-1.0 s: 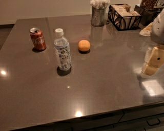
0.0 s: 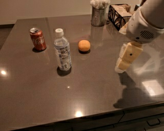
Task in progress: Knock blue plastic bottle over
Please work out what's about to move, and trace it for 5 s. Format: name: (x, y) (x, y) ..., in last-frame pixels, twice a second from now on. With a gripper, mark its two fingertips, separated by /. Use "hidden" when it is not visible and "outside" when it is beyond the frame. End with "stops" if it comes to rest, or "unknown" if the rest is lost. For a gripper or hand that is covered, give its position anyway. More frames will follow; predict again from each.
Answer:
clear plastic bottle with blue label: (63, 51) (63, 51) (63, 51) (63, 51) (63, 51) (63, 50) (63, 49) (66, 49) (74, 50) (77, 59) (76, 65)
robot gripper with tan fingers: (119, 71)/(119, 62) (99, 69)/(100, 59) (80, 66)/(82, 56) (64, 64)/(68, 54) (56, 64)/(63, 53) (56, 59)/(61, 51) (56, 55)/(60, 49) (58, 52)/(61, 48) (66, 55)/(68, 50) (71, 64)/(72, 58) (70, 72)/(71, 65)

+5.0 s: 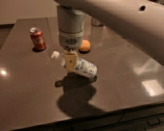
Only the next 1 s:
clear plastic bottle with blue label: (76, 65) (73, 67) (71, 68)
robot gripper with tan fingers: (70, 72)/(71, 65) (67, 75)/(68, 69) (65, 78)/(66, 71)

